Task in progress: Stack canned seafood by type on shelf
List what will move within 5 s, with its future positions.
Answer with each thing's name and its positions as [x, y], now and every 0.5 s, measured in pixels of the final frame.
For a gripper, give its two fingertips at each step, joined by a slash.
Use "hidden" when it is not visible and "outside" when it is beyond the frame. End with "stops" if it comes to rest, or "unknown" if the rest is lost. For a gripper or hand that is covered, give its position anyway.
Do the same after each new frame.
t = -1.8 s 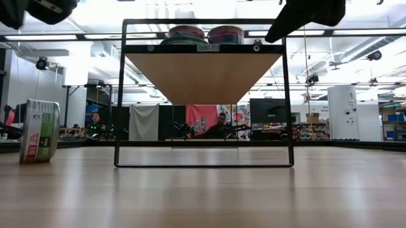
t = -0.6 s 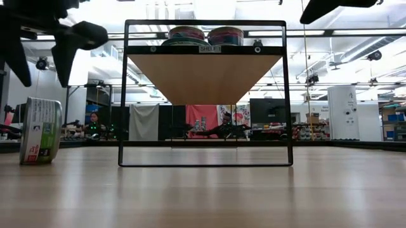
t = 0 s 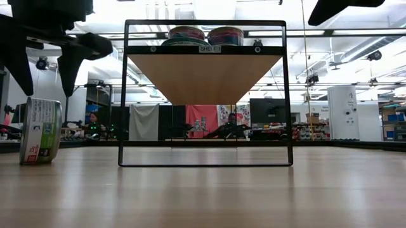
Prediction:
green-labelled seafood can: [41, 131] [40, 131] [39, 125] [44, 93] [88, 62] [133, 31] [169, 6] hidden hidden hidden hidden
robot's left gripper: [65, 97]/[30, 95] [60, 105]/[19, 103] [62, 121]/[29, 121] [64, 66]/[46, 60] outside outside [163, 17]/[166, 9] [168, 54]/[170, 47] [172, 62]/[173, 55] [177, 52]/[178, 45] [191, 48]/[192, 41]
robot's right gripper: outside/[312, 37] outside/[312, 39] outside/[317, 38] outside/[315, 35] outside/[289, 14] outside/[267, 6] [261, 13]/[262, 15] [253, 42]/[253, 42] [254, 52]/[254, 52] [246, 65]/[246, 65] [247, 64]/[247, 64]

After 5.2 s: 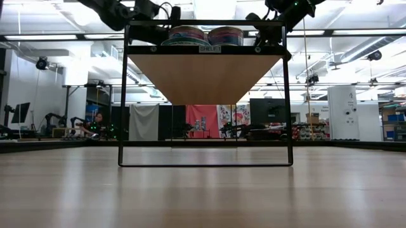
robot's left gripper: [195, 47]/[196, 40] [194, 52]/[196, 44] [194, 57]/[196, 50] [195, 57]/[198, 49] [196, 59]/[199, 51] [197, 64]/[202, 52] [198, 58]/[203, 44] [197, 61]/[202, 47] stops
robot's right gripper: [247, 64]/[248, 64] [248, 63]/[248, 64] [248, 63]/[248, 64] [248, 63]/[248, 64] [247, 63]/[248, 64] [247, 63]/[248, 64] [248, 64]/[248, 64] [248, 64]/[248, 64] [248, 64]/[248, 64] [237, 52]/[237, 52] [218, 48]/[218, 48]

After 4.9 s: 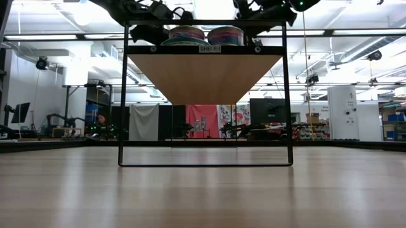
robot's left gripper: [199, 61]/[205, 47] [200, 58]/[205, 44] [199, 59]/[205, 46] [191, 61]/[197, 48] [189, 1]/outside outside outside outside outside outside [94, 3]/outside
robot's right gripper: [219, 47]/[219, 47] [216, 54]/[216, 54] [219, 59]/[219, 59] [220, 56]/[220, 56] [225, 13]/[225, 13] outside outside [275, 7]/[275, 7] [302, 27]/[302, 27] [325, 26]/[325, 26] [321, 52]/[321, 52]

